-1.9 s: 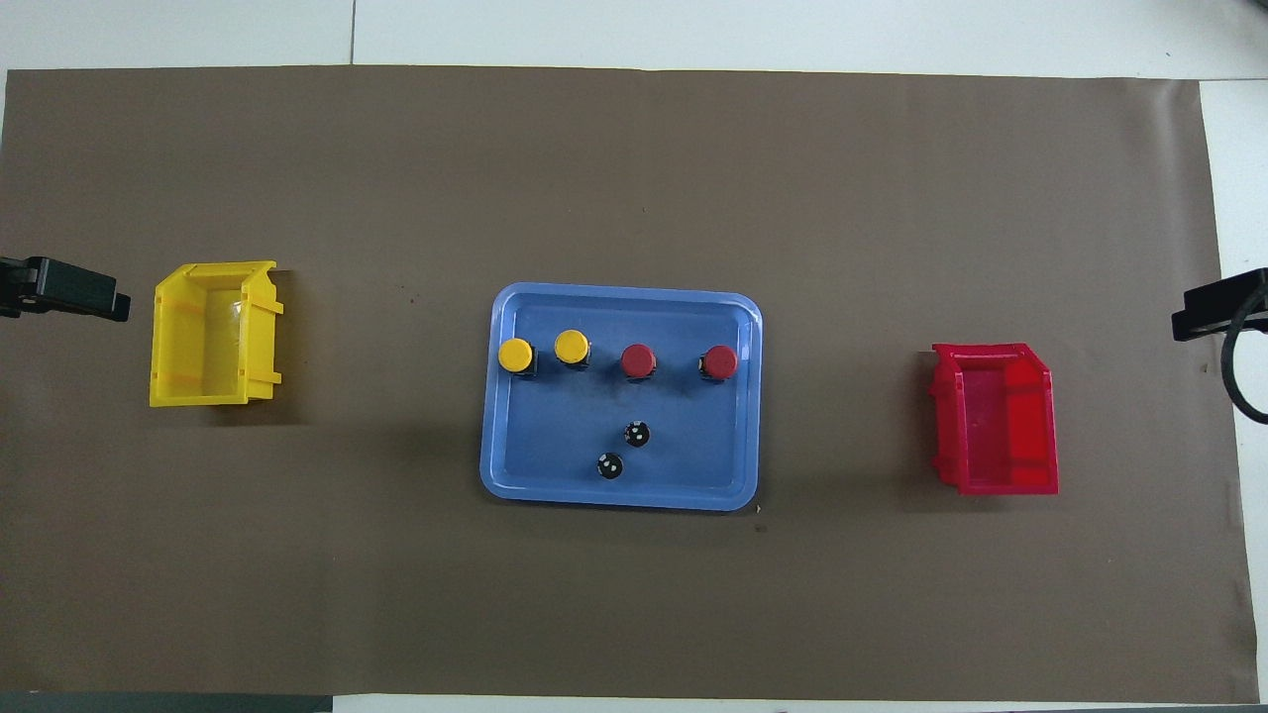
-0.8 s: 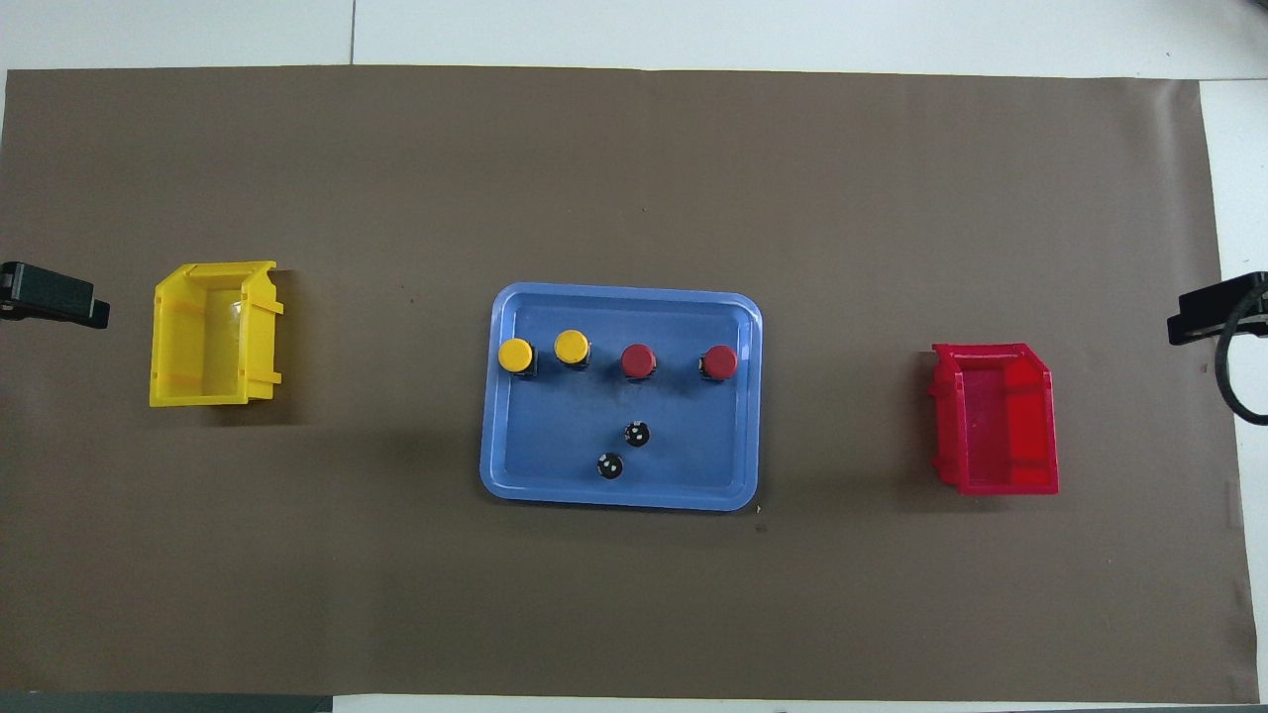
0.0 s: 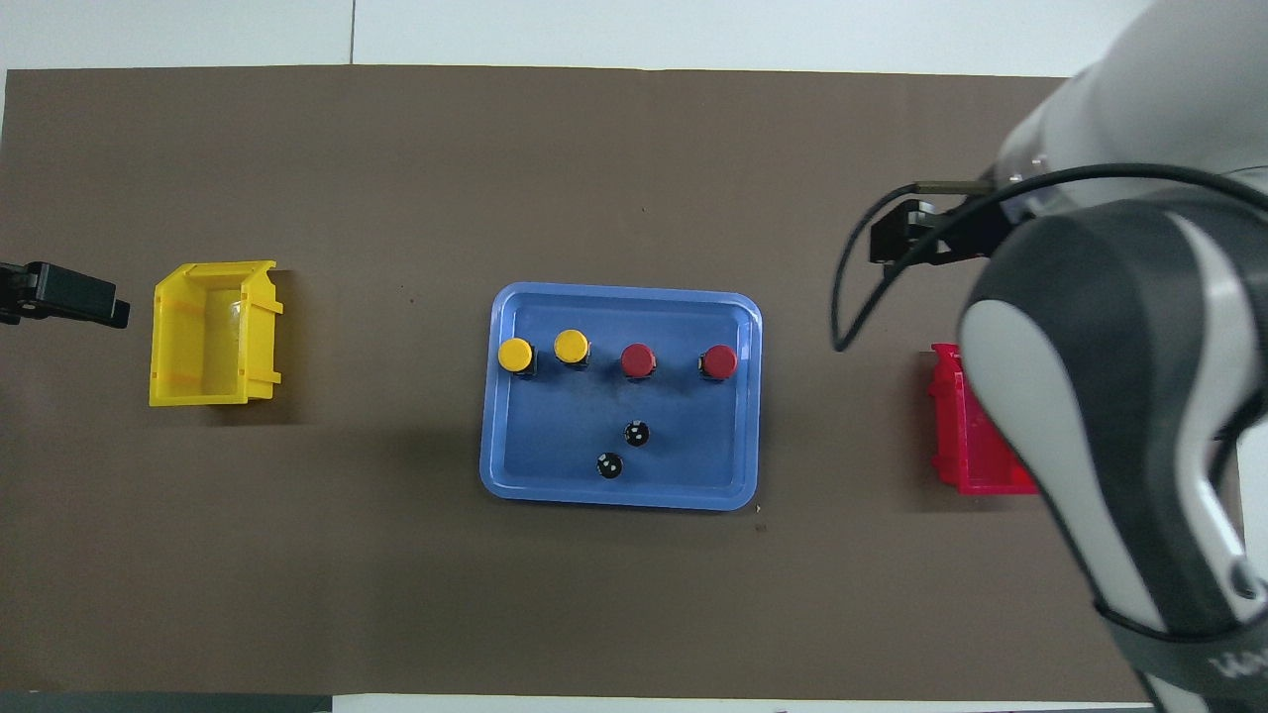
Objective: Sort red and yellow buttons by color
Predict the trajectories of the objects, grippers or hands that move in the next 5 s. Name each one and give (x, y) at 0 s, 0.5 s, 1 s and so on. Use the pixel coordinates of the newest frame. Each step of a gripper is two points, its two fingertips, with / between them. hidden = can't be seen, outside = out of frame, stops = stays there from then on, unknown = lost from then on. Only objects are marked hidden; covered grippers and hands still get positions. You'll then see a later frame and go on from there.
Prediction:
red button: (717, 362) (717, 362) (717, 362) (717, 362) hidden hidden hidden (964, 359) (1033, 410) (1015, 434) (1000, 446)
robot's left gripper: (114, 313)/(12, 311) (107, 313)/(6, 312) (107, 313)/(5, 312) (107, 313)/(5, 312) (107, 313)/(5, 311) (107, 313)/(5, 311) (107, 313)/(5, 311) (110, 313)/(9, 311) (206, 313)/(109, 312) (423, 322)/(336, 330) (539, 354)/(462, 361)
robot's right gripper: (981, 267)/(875, 262) (775, 314)/(696, 308) (764, 348)/(693, 344) (756, 352)/(700, 349) (746, 359)/(696, 357) (739, 361)/(704, 360) (765, 340)/(731, 340) (1046, 352)/(1006, 358) (1072, 410)/(1037, 415) (1047, 425)/(1014, 430) (1023, 437)/(991, 443)

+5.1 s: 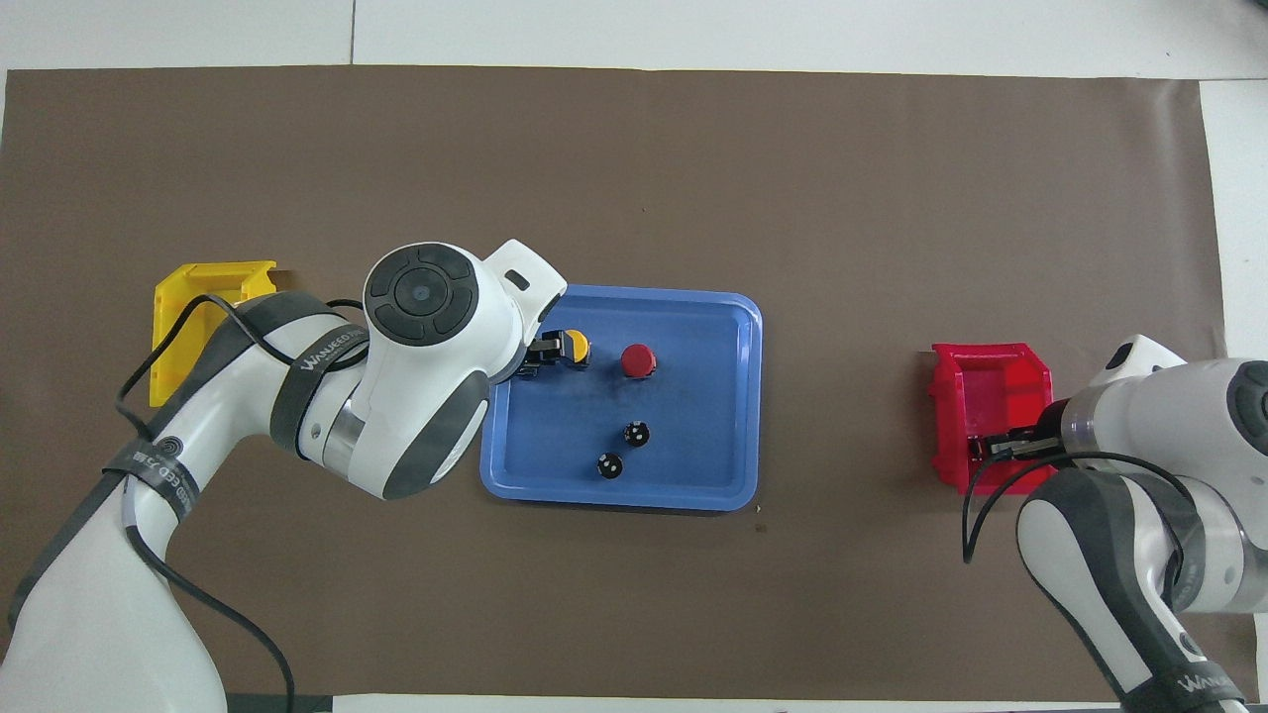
yellow button: (517, 356) (517, 356) (517, 356) (508, 360) (413, 355) (218, 333) (189, 336) (200, 347) (204, 355) stops
robot's left gripper: (544, 355)/(468, 361) (540, 347)/(474, 354) (537, 349)/(481, 355) (527, 353)/(496, 357) (450, 368)/(413, 373) (193, 320)/(153, 326) (182, 326)/(145, 332) (201, 338)/(167, 344) (206, 347)/(173, 353) (212, 348)/(179, 354) (216, 351)/(183, 358)
robot's right gripper: (1022, 439)/(990, 444) (1016, 445)/(985, 450) (1029, 440)/(980, 448) (1058, 408)/(1004, 417) (1051, 358)/(967, 369) (805, 298)/(717, 295) (678, 328)/(604, 326) (673, 349)/(614, 350) (668, 350)/(615, 351) stops

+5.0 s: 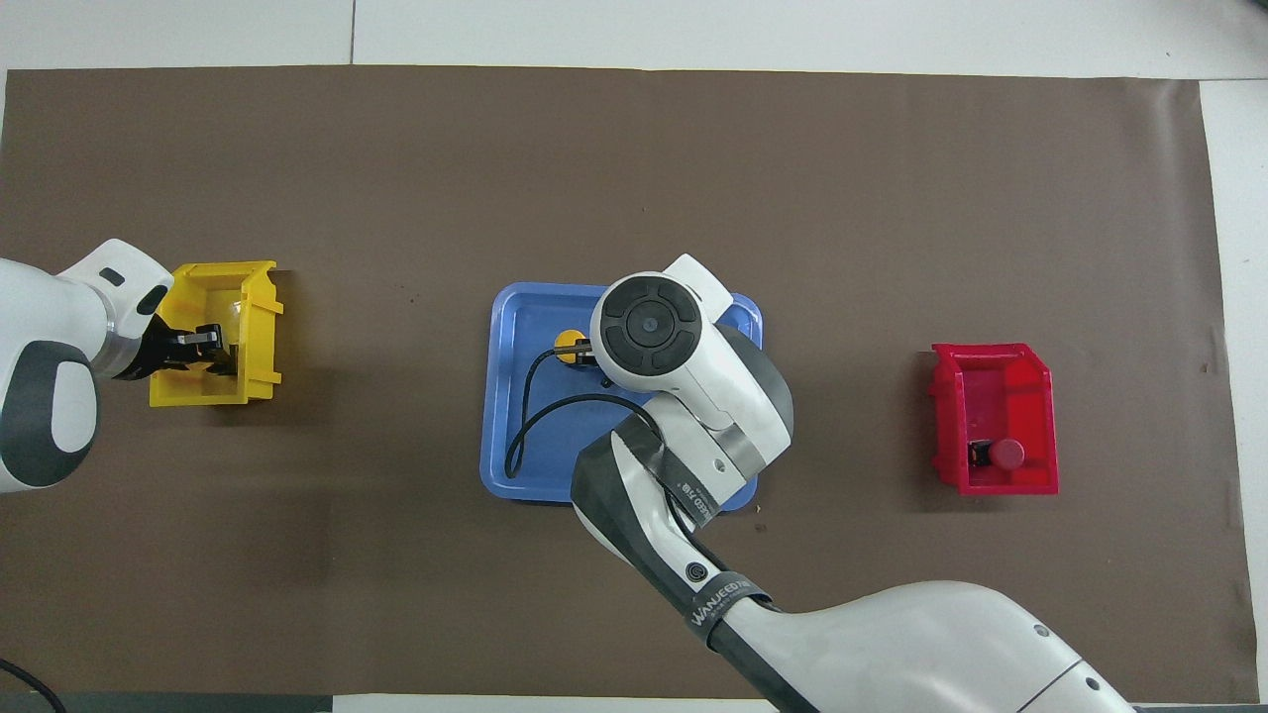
red button: hidden hidden hidden (993, 343) (1015, 364) (1003, 382) (996, 391) stops
yellow button: (573, 349) (573, 349) (573, 349) (573, 349) (573, 349) (573, 349) hidden hidden hidden (325, 267) (242, 259)
robot's left gripper: (216, 351)/(183, 358) (217, 338)/(150, 350) (187, 316)/(102, 328) (189, 312)/(103, 323) (429, 327)/(347, 334) (557, 351)/(479, 356) (608, 342)/(536, 351) (594, 337)/(546, 343) (581, 340)/(549, 345) (455, 285)/(420, 295) (229, 247)/(191, 254)
robot's right gripper: (662, 354)/(620, 354) (657, 355)/(624, 356) (700, 327)/(665, 328) (985, 320)/(945, 326) (1059, 352)/(1022, 355) (1027, 370)/(993, 374) (1019, 379)/(987, 383) (1008, 387)/(976, 391) (1009, 387)/(975, 391) (1022, 380)/(978, 386) (1099, 345)/(1015, 357)

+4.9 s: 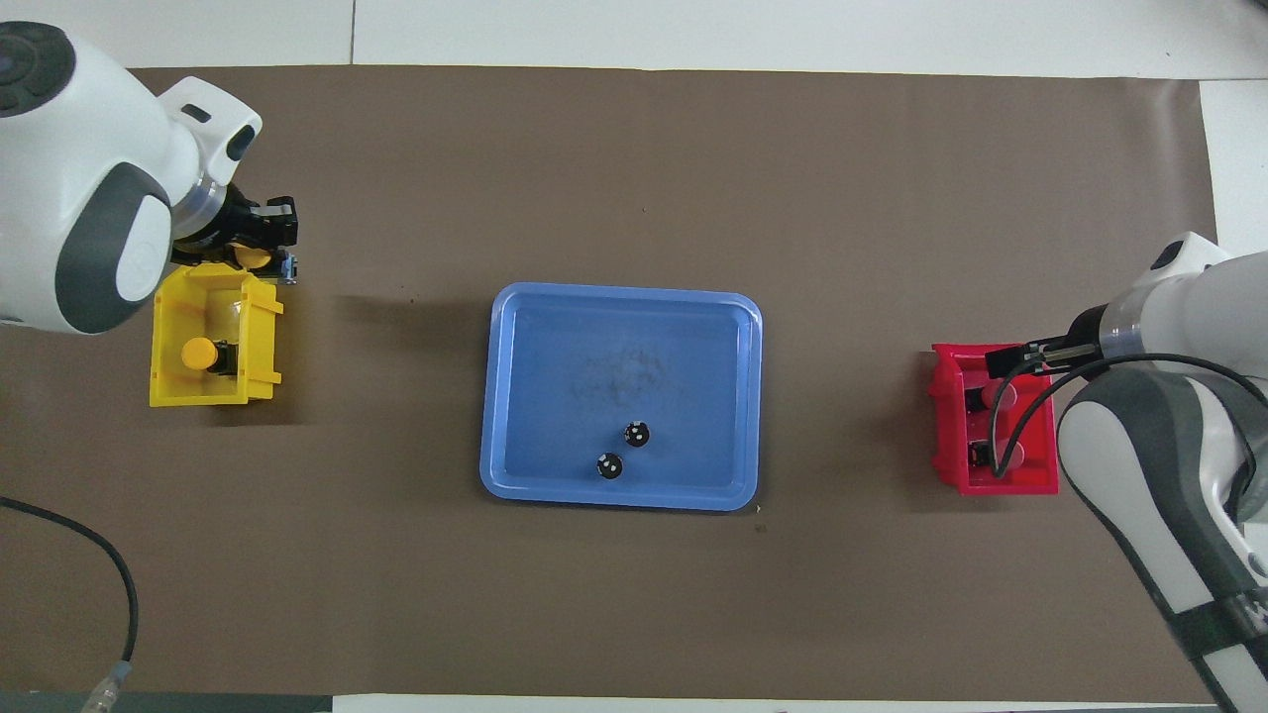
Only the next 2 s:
yellow button: (263, 259) (182, 258) (182, 278) (204, 295) (210, 302)
robot's left gripper: (274, 250)/(237, 258) (180, 247)/(142, 250) (191, 275)/(155, 275) (208, 284)/(174, 285) (221, 294)/(185, 294)
robot's right gripper: (1069, 353)/(995, 364) (1216, 339)/(1112, 352) outside/(1213, 349) stops

